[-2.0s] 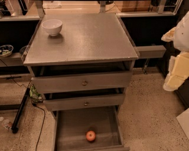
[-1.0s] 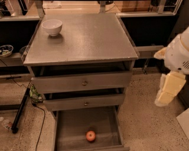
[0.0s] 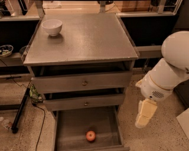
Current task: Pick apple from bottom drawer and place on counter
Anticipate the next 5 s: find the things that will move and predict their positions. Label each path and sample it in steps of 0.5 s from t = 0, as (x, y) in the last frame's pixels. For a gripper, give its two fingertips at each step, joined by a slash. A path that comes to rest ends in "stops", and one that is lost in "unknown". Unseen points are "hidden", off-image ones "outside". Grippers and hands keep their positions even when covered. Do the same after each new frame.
white robot gripper with yellow fingers: (139, 126)/(136, 85) (136, 126)/(135, 86) (131, 126)/(133, 90) (127, 124)/(131, 92) (125, 125)/(130, 94) (122, 127)/(128, 99) (119, 127)/(127, 101) (115, 130)/(124, 105) (110, 134)/(119, 110) (108, 138)/(117, 114) (107, 138)/(117, 115)

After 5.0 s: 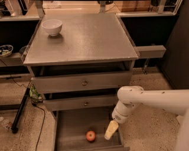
white robot gripper with yellow fingers: (107, 138)/(117, 115) (104, 136)/(117, 115) (102, 136)/(116, 117) (100, 137)/(113, 120) (95, 139)/(108, 123) (94, 140)/(108, 124) (93, 140)/(107, 126) (92, 141)/(107, 127) (91, 141)/(107, 128) (88, 141)/(105, 130) (87, 141)/(105, 132)

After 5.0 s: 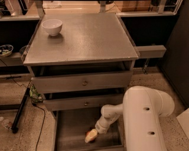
red apple: (91, 136) (91, 136) (91, 136) (91, 136) (91, 136) (91, 136) (91, 136) (90, 136) (87, 138) (86, 138) (84, 137)
white robot gripper with yellow fingers: (87, 141)/(105, 132) (86, 139)/(105, 133) (85, 139)/(105, 133) (84, 138)/(104, 134) (84, 137)/(104, 134) (82, 136)/(101, 134) (80, 135)/(100, 134) (81, 136)/(98, 135) (84, 137)/(93, 137) (86, 137)/(91, 137) (88, 137)/(90, 137)

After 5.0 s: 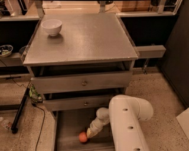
red apple: (84, 137) (85, 137) (87, 136) (88, 135) (89, 132) (89, 130) (90, 128) (92, 125) (94, 122) (97, 117) (101, 109)
white robot gripper with yellow fingers: (88, 137)/(90, 137) (88, 137)/(90, 137) (89, 136)/(90, 136) (90, 134)/(91, 134) (91, 132)/(93, 132) (91, 130)/(93, 130) (92, 128)/(94, 128) (94, 125)/(96, 125) (96, 122)/(98, 122) (99, 118)/(101, 117) (104, 110)/(105, 109)

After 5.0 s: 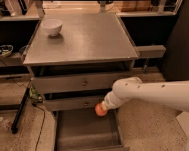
red apple: (101, 109) (106, 103) (108, 98) (118, 94) (119, 91) (120, 82) (122, 78) (127, 73) (132, 66) (136, 59) (139, 53)
white robot gripper with yellow fingers: (104, 110)/(105, 109) (108, 104)/(109, 103) (110, 98)/(112, 97) (120, 95)/(122, 94) (122, 92)/(123, 91) (123, 84)/(125, 82) (125, 78)/(126, 77) (130, 74)/(131, 72) (135, 67)/(136, 66) (140, 59)/(141, 58) (142, 53)/(144, 52)

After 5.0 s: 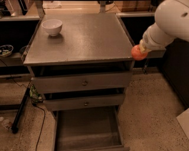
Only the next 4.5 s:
red apple: (139, 53) (136, 42) (130, 37) (128, 37) (125, 39) (122, 42) (120, 46) (118, 48) (116, 47) (116, 47)
white robot gripper with yellow fingers: (142, 53)/(144, 52) (139, 41)/(141, 40) (132, 36)/(134, 36) (132, 36)/(134, 36) (129, 37)/(131, 37) (125, 40)/(127, 40) (123, 44)/(125, 43) (122, 47)/(124, 46) (121, 48)/(123, 47) (121, 48)/(123, 47)

